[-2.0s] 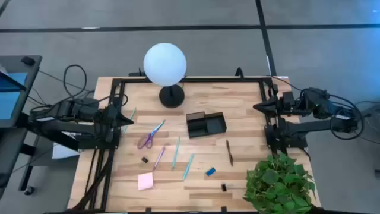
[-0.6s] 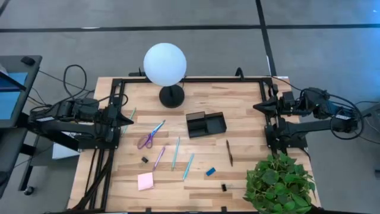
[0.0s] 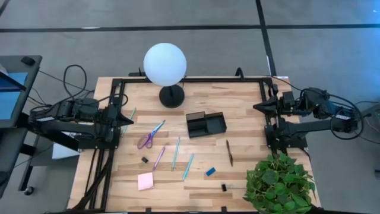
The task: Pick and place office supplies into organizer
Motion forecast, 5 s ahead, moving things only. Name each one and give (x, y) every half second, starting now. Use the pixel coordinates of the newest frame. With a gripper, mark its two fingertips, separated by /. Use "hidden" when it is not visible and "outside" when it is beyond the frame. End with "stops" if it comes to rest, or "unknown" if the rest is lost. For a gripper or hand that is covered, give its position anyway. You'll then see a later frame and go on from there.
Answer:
robot's left gripper: (135, 123)/(135, 123) (135, 123)/(135, 123) (135, 122)/(135, 122) (139, 125)/(139, 125) (150, 132)/(150, 132) (152, 131)/(152, 131) (152, 123)/(152, 123) (153, 123)/(153, 123) (153, 121)/(153, 121) (153, 124)/(153, 124) (152, 125)/(152, 125)

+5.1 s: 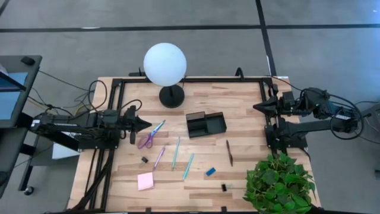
robot's right gripper: (253, 107)/(253, 107) (253, 106)/(253, 106) (253, 106)/(253, 106) (253, 106)/(253, 106) (257, 102)/(257, 102) (235, 109)/(235, 109) (219, 110)/(219, 110) (205, 120)/(205, 120) (190, 114)/(190, 114) (181, 113)/(181, 113) (172, 119)/(172, 116)

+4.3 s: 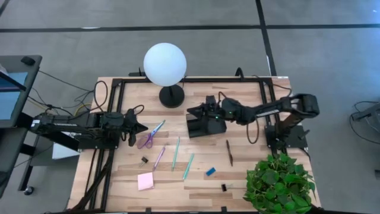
robot's left gripper: (148, 129)/(148, 129) (148, 129)/(148, 129) (148, 129)/(148, 129) (148, 129)/(148, 129) (149, 125)/(149, 125) (149, 132)/(149, 132) (148, 122)/(149, 125) (142, 135)/(143, 138) (139, 138)/(140, 141) stops
robot's right gripper: (186, 110)/(186, 110) (172, 115)/(172, 114) (176, 123)/(176, 120) (178, 140)/(178, 137) (180, 151)/(180, 148) stops

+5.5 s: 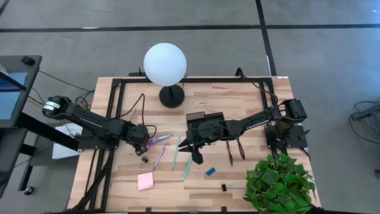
purple-handled scissors: (154, 140) (162, 129) (170, 118) (180, 114) (186, 114) (183, 110) (183, 109) (183, 109) (185, 109) (185, 111) (186, 113)
robot's left gripper: (140, 141)/(141, 141) (139, 125)/(139, 125) (143, 111)/(143, 111) (168, 105)/(168, 106) (172, 99)/(172, 99) (171, 90)/(171, 90) (175, 95)/(175, 95) (182, 97)/(182, 97) (184, 96)/(184, 96) (186, 102)/(186, 102) (184, 102)/(184, 102)
robot's right gripper: (178, 151)/(178, 147) (179, 154)/(178, 150) (193, 145)/(192, 141) (204, 153)/(203, 149) (210, 163)/(209, 159) stops

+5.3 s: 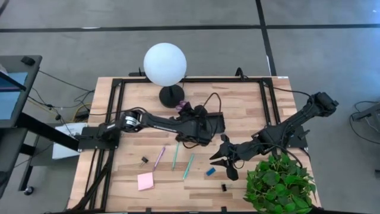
robot's left gripper: (188, 103)/(188, 103) (189, 104)/(186, 105) (187, 101)/(185, 103) (181, 100)/(180, 103) (163, 103)/(164, 106) (147, 117)/(149, 119) (140, 115)/(143, 117) (132, 116)/(135, 117) (132, 115)/(135, 116) (130, 118)/(133, 119) (143, 119)/(146, 120)
robot's right gripper: (210, 164)/(210, 160) (210, 164)/(210, 160) (210, 164)/(210, 160) (209, 161)/(209, 157) (208, 153)/(209, 149) (209, 149)/(210, 146) stops

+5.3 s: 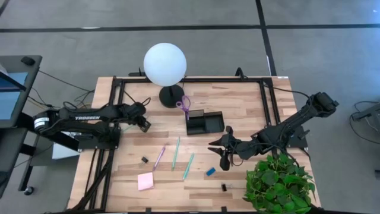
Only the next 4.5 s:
mint green pen: (134, 124) (137, 123) (146, 124) (175, 134) stops
robot's left gripper: (145, 118)/(146, 120) (139, 120)/(141, 122) (146, 120)/(147, 120) (170, 121)/(170, 121) (165, 134)/(166, 136) (162, 143)/(163, 145) (165, 150)/(165, 151) (164, 155)/(164, 156) (168, 154)/(169, 156) (166, 148)/(167, 150)

